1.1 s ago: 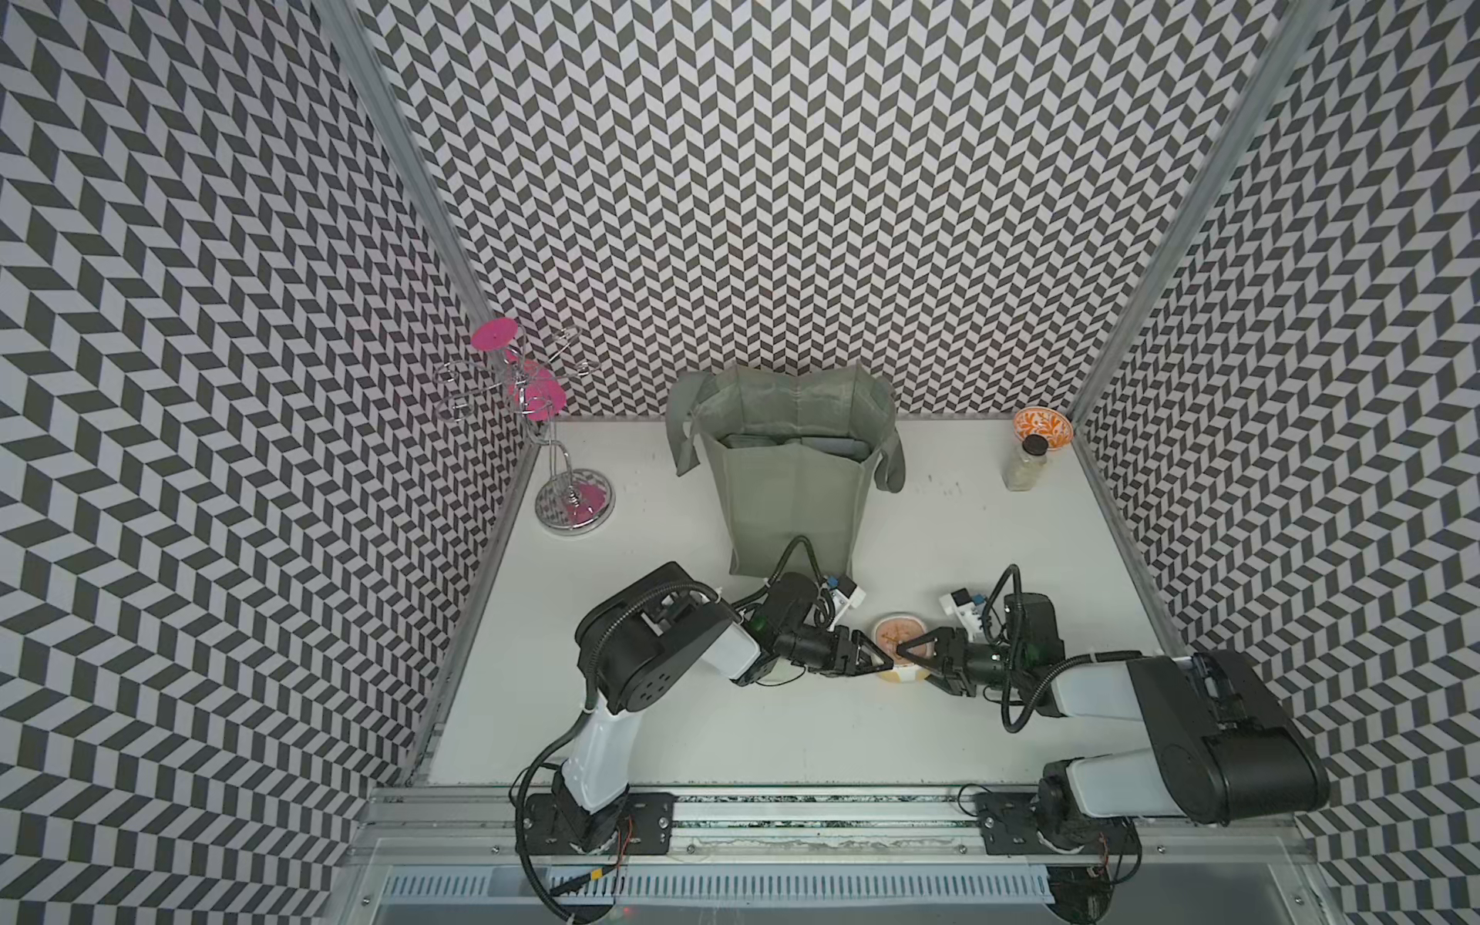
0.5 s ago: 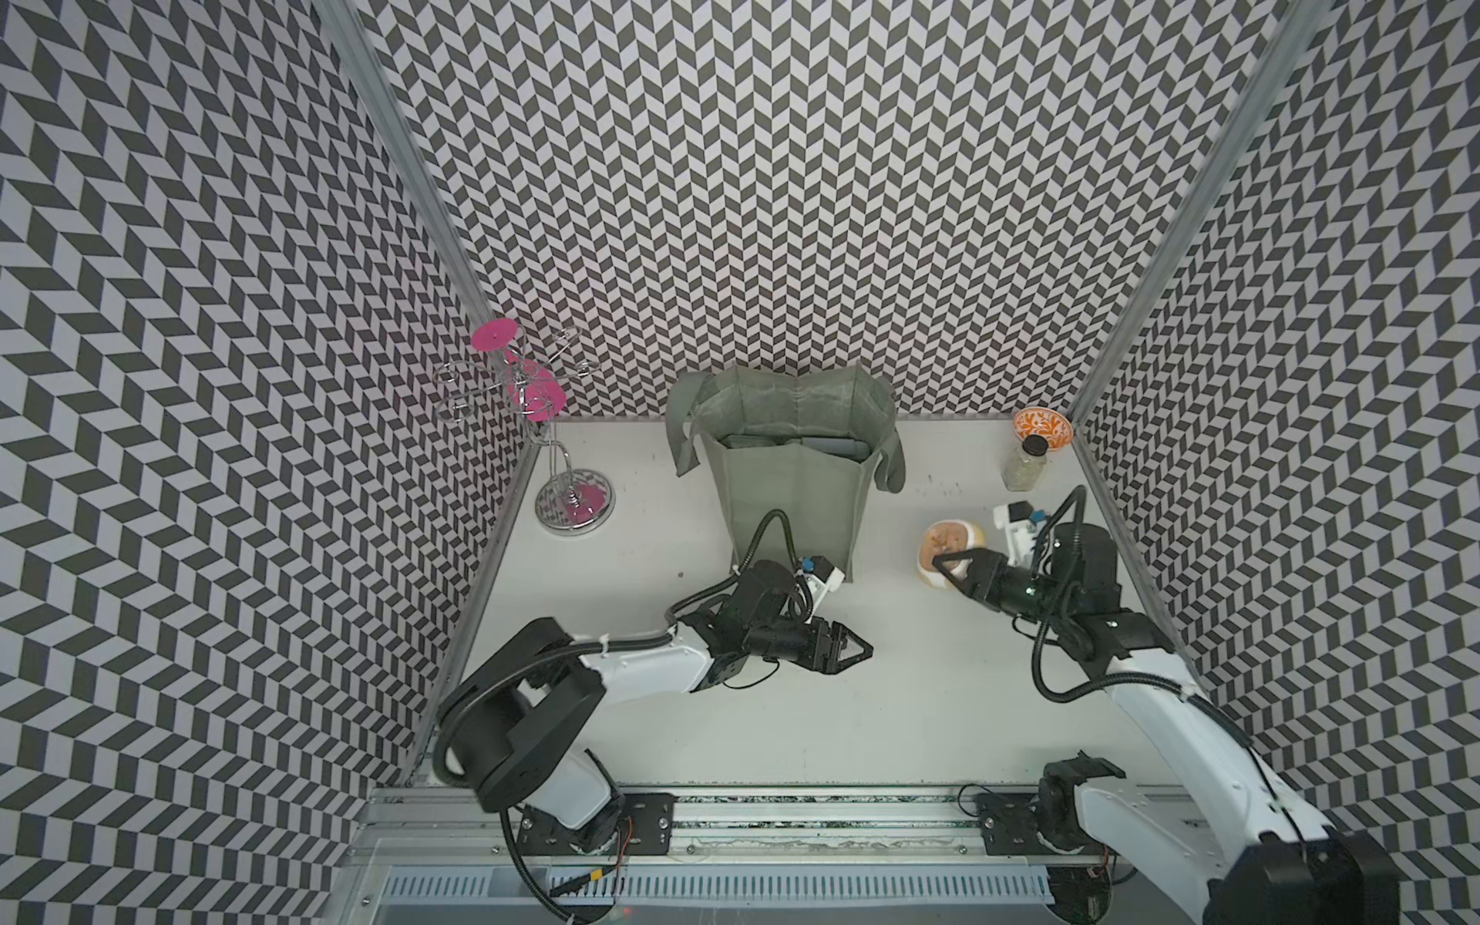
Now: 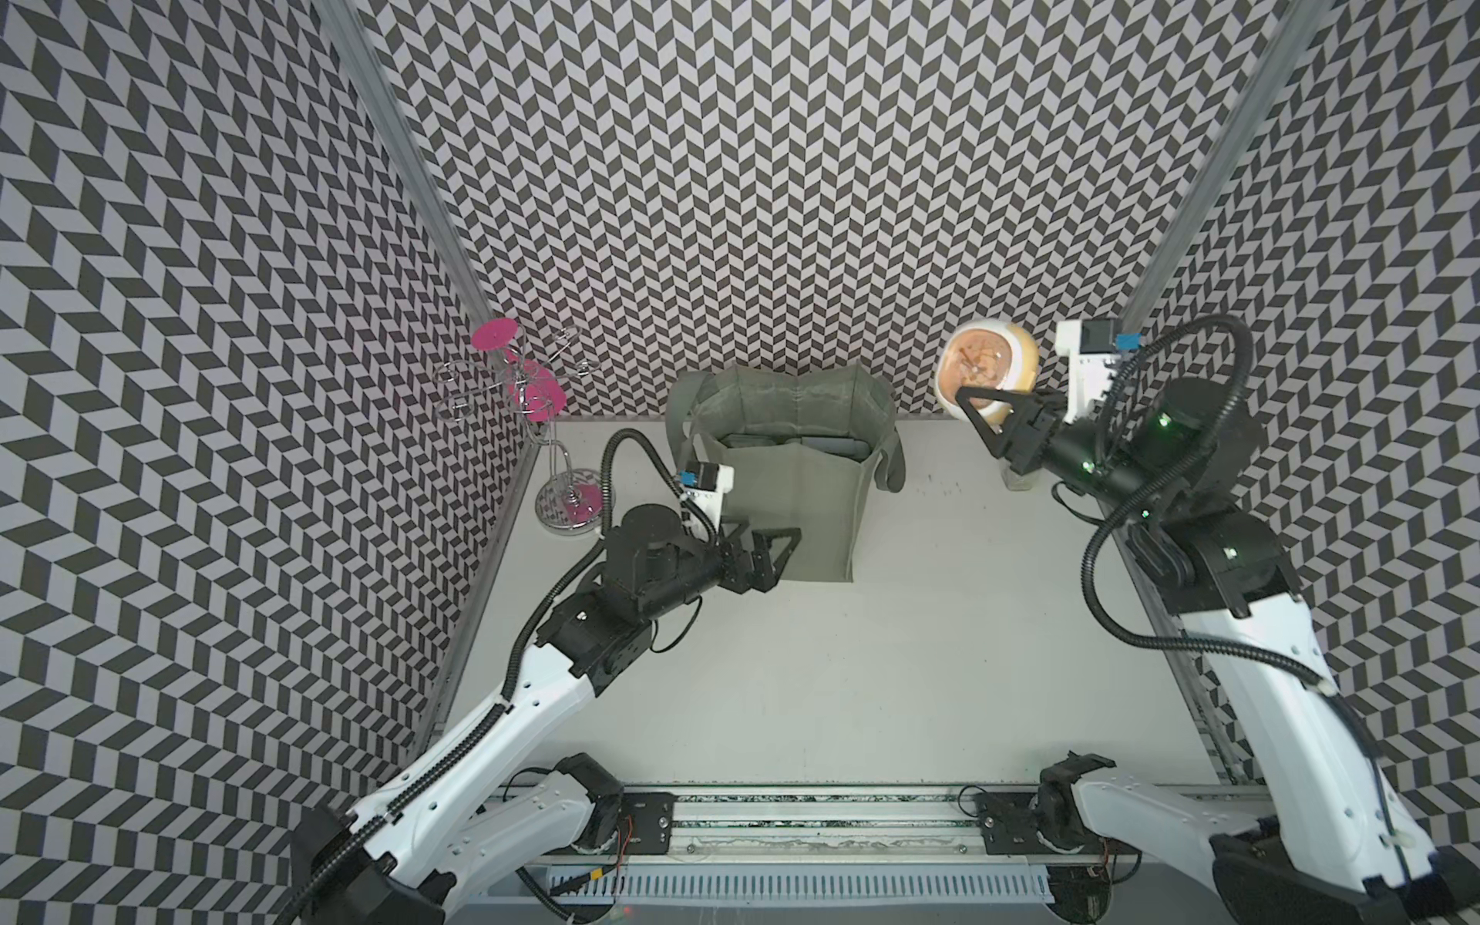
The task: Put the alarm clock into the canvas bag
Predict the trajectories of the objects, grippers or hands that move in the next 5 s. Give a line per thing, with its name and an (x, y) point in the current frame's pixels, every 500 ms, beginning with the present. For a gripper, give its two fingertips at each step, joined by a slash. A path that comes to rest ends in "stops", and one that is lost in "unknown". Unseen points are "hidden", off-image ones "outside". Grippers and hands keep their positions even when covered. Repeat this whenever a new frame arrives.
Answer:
round orange and white alarm clock: (985, 370) (863, 375) (799, 414) hidden hidden hidden hidden hidden hidden hidden hidden
robot's left gripper: (751, 522)/(800, 534) (687, 467)/(740, 464) (691, 445)/(743, 442) (694, 447)/(745, 446) (677, 444)/(731, 442) (603, 452)/(663, 439) (565, 555)/(624, 540) (581, 544)/(638, 537) (593, 528)/(651, 525) stops
robot's right gripper: (958, 393)/(976, 390) (827, 387)/(844, 375) (799, 433)/(808, 416) (783, 497)/(789, 480) (769, 480)/(792, 438) (923, 403)/(972, 388) (974, 503)/(1032, 508) (968, 531)/(1027, 532) stops

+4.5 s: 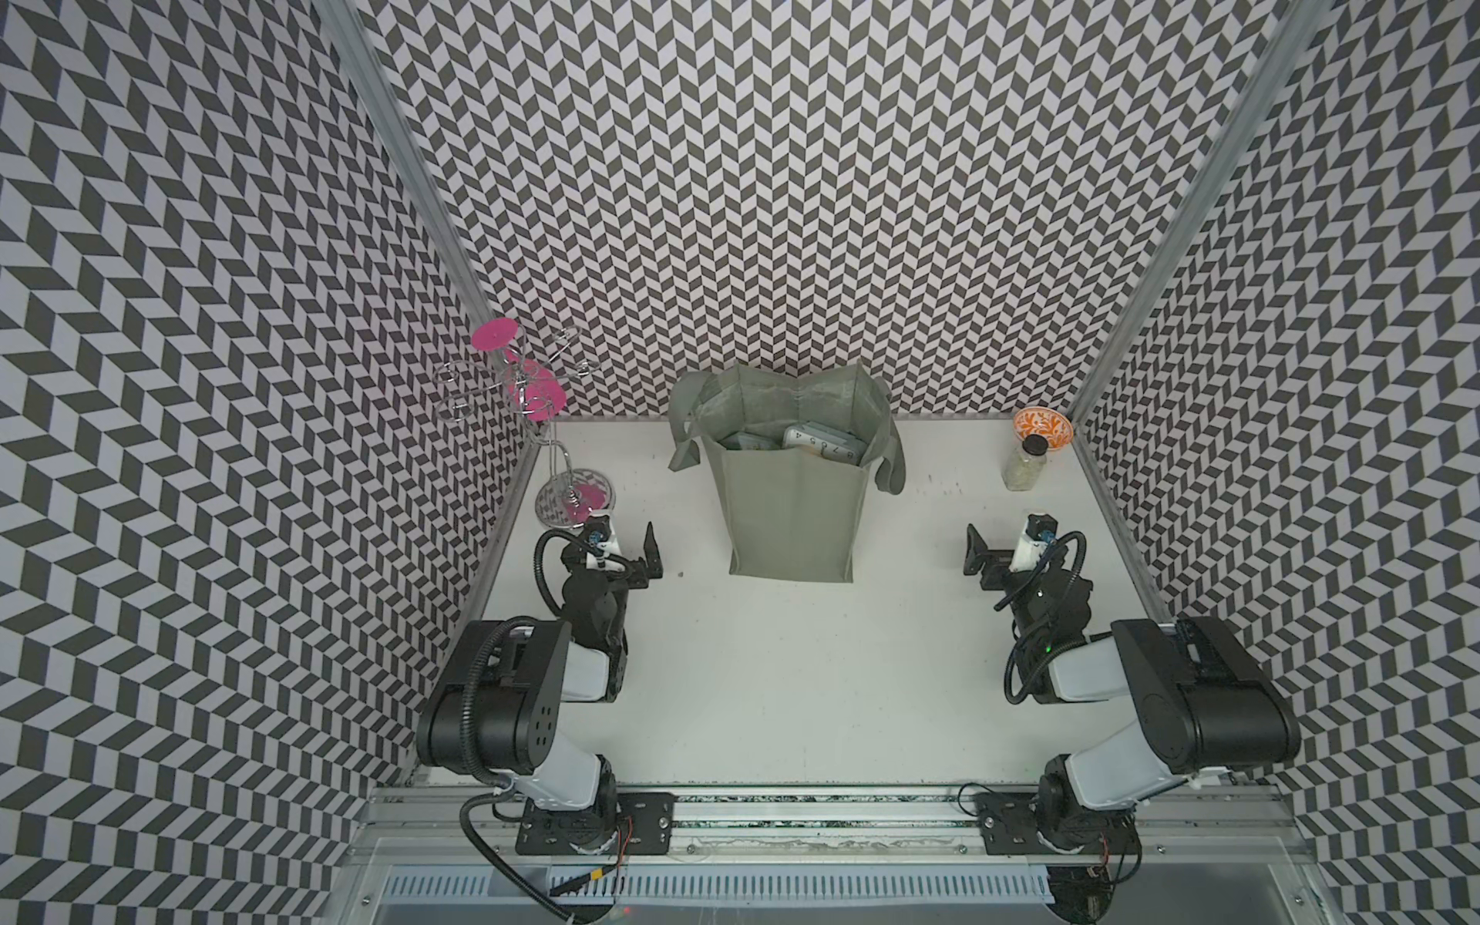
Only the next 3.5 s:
robot's right gripper: (971, 527)/(1029, 526) (971, 527)/(1029, 526) (971, 526)/(1029, 525) (968, 562)/(1028, 560) (985, 518)/(1046, 525) (982, 523)/(1043, 529) (980, 546)/(1042, 549) (981, 516)/(1041, 521)

